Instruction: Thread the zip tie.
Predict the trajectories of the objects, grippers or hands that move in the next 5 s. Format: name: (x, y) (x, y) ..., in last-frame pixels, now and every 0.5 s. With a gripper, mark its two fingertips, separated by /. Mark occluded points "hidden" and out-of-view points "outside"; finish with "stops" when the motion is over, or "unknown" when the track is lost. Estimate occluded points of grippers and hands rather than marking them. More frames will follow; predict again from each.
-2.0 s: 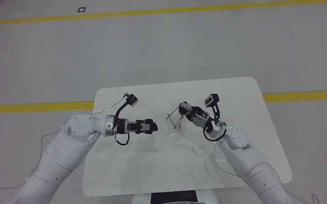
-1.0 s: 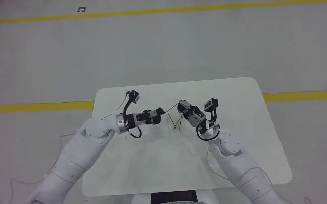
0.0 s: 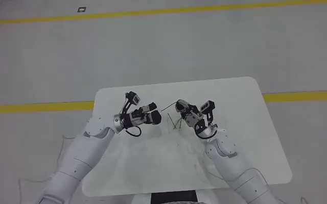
black zip tie: (170, 105) (168, 107) (166, 109) (165, 110) (165, 111) (166, 111) (165, 112) (164, 112) (163, 112) (162, 115) (160, 117)
left gripper: (156, 106)/(161, 117) (159, 106)/(163, 117) (162, 106)/(165, 118) (166, 107)/(167, 117) (167, 110)/(167, 115) (167, 111)/(167, 114) (167, 111)/(167, 114) (167, 111)/(167, 114) (167, 111)/(167, 114) (166, 114)/(166, 117) (165, 117)/(165, 119)
right gripper: (178, 100)/(177, 103) (176, 102)/(174, 105) (174, 104)/(172, 107) (172, 106)/(170, 109) (172, 108)/(170, 110) (174, 108)/(172, 111) (172, 109)/(171, 111) (170, 110)/(169, 112) (170, 110)/(169, 113) (173, 109)/(169, 116) (176, 107)/(170, 120)

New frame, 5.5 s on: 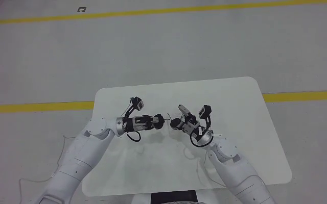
black zip tie: (159, 120) (152, 124) (153, 126) (154, 126) stops
left gripper: (163, 119)/(164, 121) (156, 123)/(156, 125) (157, 126)/(157, 128) (157, 126)/(158, 129) (157, 126)/(158, 129) (157, 126)/(158, 129) (157, 126)/(158, 129) (157, 126)/(158, 129) (157, 122)/(159, 132) (154, 120)/(159, 135) (156, 120)/(160, 135)
right gripper: (179, 106)/(171, 123) (178, 114)/(171, 133) (172, 117)/(167, 134) (169, 120)/(165, 135) (165, 124)/(163, 133) (163, 126)/(162, 131) stops

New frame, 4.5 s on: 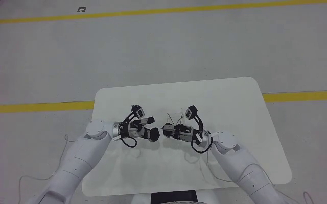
left gripper: (154, 120)/(159, 135) (156, 120)/(160, 135) (159, 124)/(161, 132) (161, 127)/(161, 130) (161, 127)/(161, 130) (161, 127)/(162, 130) (161, 127)/(162, 130) (161, 127)/(162, 130) (161, 127)/(162, 130) (161, 127)/(162, 130) (158, 125)/(158, 128)
right gripper: (163, 127)/(163, 130) (164, 127)/(163, 130) (165, 127)/(164, 130) (165, 127)/(165, 130) (165, 127)/(165, 129) (164, 127)/(163, 130) (164, 127)/(163, 130) (163, 130)/(162, 132) (163, 129)/(163, 131) (163, 129)/(163, 132) (171, 120)/(169, 133)

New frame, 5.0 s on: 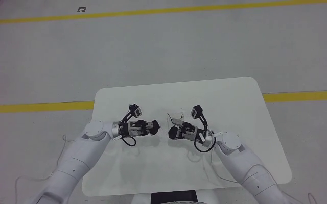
black zip tie: (151, 126) (148, 117) (144, 115) (141, 113) stops
left gripper: (158, 125)/(158, 128) (154, 115)/(155, 117) (151, 114)/(152, 116) (147, 112)/(148, 114) stops
right gripper: (171, 120)/(169, 133) (172, 120)/(170, 133) (167, 122)/(170, 132) (163, 125)/(170, 130) (159, 125)/(168, 128) (156, 125)/(164, 125) (157, 123)/(166, 123) (158, 120)/(167, 119) (159, 123)/(167, 121) (160, 124)/(168, 122) (163, 123)/(170, 122)

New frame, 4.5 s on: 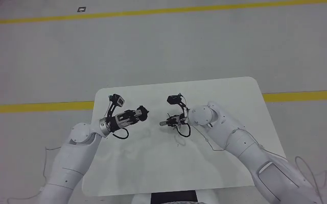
black zip tie: (172, 121) (172, 121) (172, 121) (172, 121) (172, 121) (172, 121) (172, 121) (173, 120) (173, 114) (172, 110) (171, 106)
right gripper: (160, 124)/(168, 122) (163, 123)/(170, 122) (166, 122)/(172, 121) (168, 122)/(173, 121) (170, 122)/(174, 121) (170, 122)/(173, 121) (171, 121)/(172, 121) (172, 120)/(173, 119) (173, 115)/(174, 114) (172, 111)/(172, 111) (170, 106)/(171, 107)

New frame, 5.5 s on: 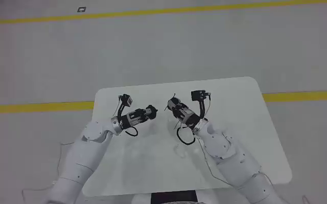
black zip tie: (170, 102) (168, 102) (166, 103) (164, 103) stops
right gripper: (169, 101)/(169, 104) (168, 101)/(167, 103) (167, 100)/(165, 103) (166, 99)/(164, 103) stops

